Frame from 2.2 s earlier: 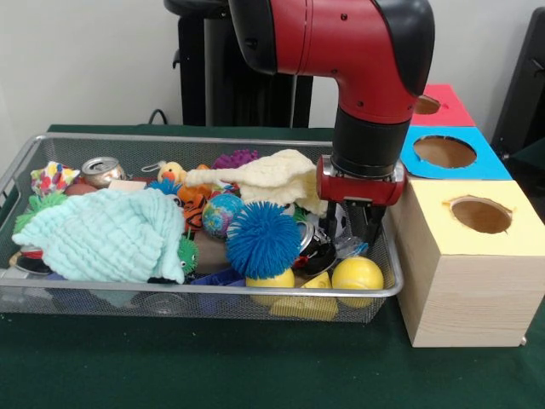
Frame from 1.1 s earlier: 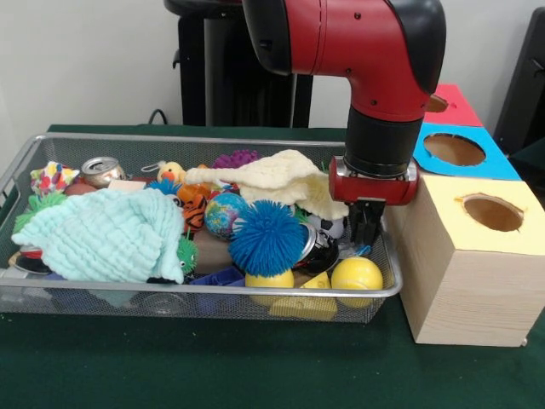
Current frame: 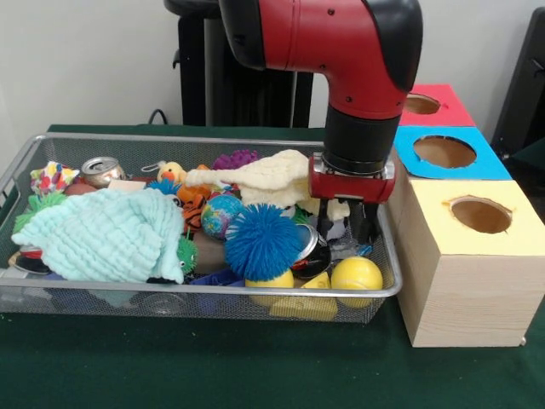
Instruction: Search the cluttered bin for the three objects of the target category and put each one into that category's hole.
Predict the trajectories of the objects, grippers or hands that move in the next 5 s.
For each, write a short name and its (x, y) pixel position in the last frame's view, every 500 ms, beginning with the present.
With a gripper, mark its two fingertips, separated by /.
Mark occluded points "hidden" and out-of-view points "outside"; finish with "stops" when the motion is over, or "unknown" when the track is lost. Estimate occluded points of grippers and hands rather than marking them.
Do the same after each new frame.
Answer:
crushed clear plastic bottle: (348, 249) (348, 249) (351, 248) (356, 244) (358, 241) (358, 241) (353, 239) (352, 238) (353, 241) stops
black and red soda can: (307, 251) (302, 251) (307, 256) (313, 258) (314, 257) (314, 256) (318, 255) (319, 255) (313, 255) (312, 251) (313, 250)
blue spiky ball: (262, 242) (235, 257) (228, 260) (229, 260) stops
globe ball: (224, 217) (212, 228) (210, 229) (210, 229) (210, 229) (210, 229) (212, 229) stops
robot gripper: (321, 239)/(364, 243) (293, 242)/(336, 249) (290, 250)/(333, 256) (300, 254)/(342, 259) (305, 253)/(345, 258) (305, 253)/(346, 258) (313, 249)/(354, 255) (317, 245)/(359, 252) (326, 241)/(369, 248) (333, 234)/(376, 241) (334, 233)/(377, 239)

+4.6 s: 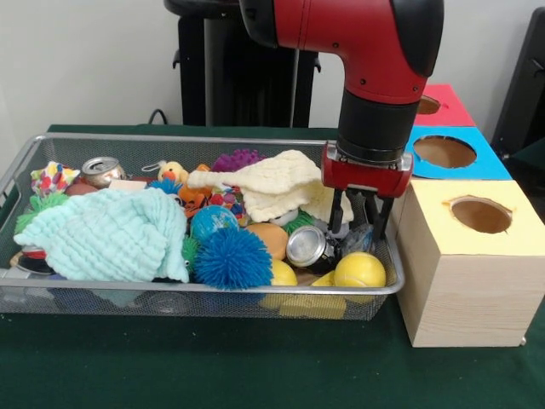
crushed clear plastic bottle: (355, 241) (355, 241) (354, 244) (351, 249) (350, 249) (350, 246) (349, 239) (348, 233) (359, 209) (370, 151) (372, 126)
black and red soda can: (313, 250) (312, 250) (305, 254) (300, 254) (299, 254) (300, 251) (304, 250) stops
robot gripper: (334, 233)/(377, 239) (333, 235)/(377, 242) (329, 261)/(373, 265) (325, 274)/(370, 279) (324, 275)/(369, 280) (325, 259)/(369, 265) (335, 240)/(363, 244) (343, 228)/(359, 231) (354, 191)/(372, 194) (366, 130)/(385, 133) (367, 104)/(388, 108)

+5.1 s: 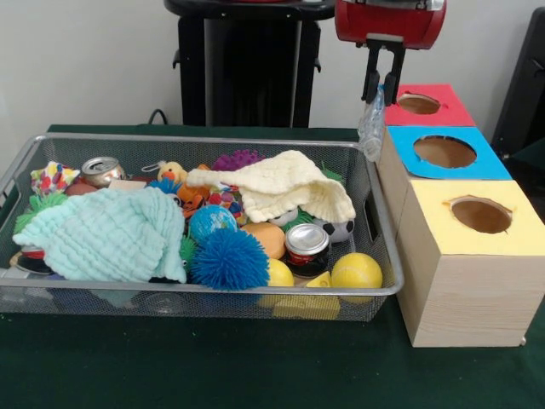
crushed clear plastic bottle: (372, 124) (376, 123) (405, 122) (429, 121) (450, 125) (465, 132) (463, 138) (456, 142) (444, 144) stops
robot gripper: (367, 102)/(388, 106) (372, 101)/(393, 105) (401, 100)/(422, 102) (424, 101)/(444, 102) (445, 106)/(464, 106) (459, 113)/(478, 112) (457, 119)/(475, 119) (447, 123)/(466, 123) (433, 126)/(452, 126) stops

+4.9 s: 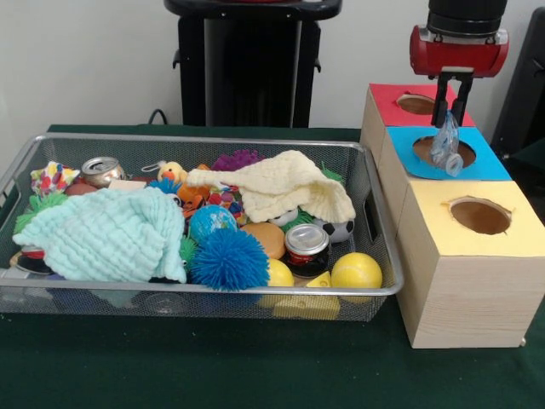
robot gripper: (437, 127)/(456, 127) (437, 127)/(456, 127) (436, 126)/(455, 126) (422, 126)/(457, 128) (403, 122)/(450, 126) (389, 67)/(437, 72) outside outside (256, 46)/(310, 56) (227, 103)/(279, 112) (220, 145)/(271, 154)

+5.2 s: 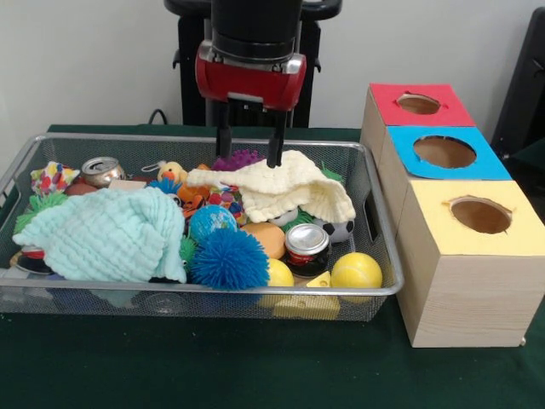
cream cloth: (284, 185) (284, 185) (284, 185) (284, 185) (284, 185) (284, 185) (284, 186) (284, 189) (295, 189) (291, 192) (285, 184)
robot gripper: (223, 158)/(273, 167) (224, 169)/(274, 177) (247, 166)/(296, 171) (283, 157)/(330, 160) (292, 161)/(338, 162) (279, 169)/(322, 172) (258, 173)/(299, 175) (254, 181)/(295, 184) (268, 191)/(307, 193) (279, 190)/(293, 191) (272, 170)/(290, 173)

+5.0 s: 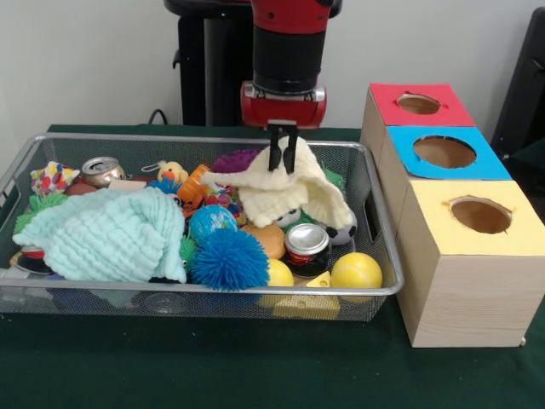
cream cloth: (285, 184) (276, 124) (256, 87) (242, 78) (249, 83) (284, 101) (323, 131) (344, 166) (346, 189) (335, 197) (316, 209)
robot gripper: (272, 170)/(290, 173) (266, 98)/(284, 102) (246, 55)/(265, 61) (230, 42)/(250, 49) (237, 47)/(258, 54) (276, 65)/(297, 70) (319, 97)/(340, 100) (340, 139)/(360, 141) (339, 171)/(357, 172) (319, 184)/(336, 184) (285, 203)/(300, 205)

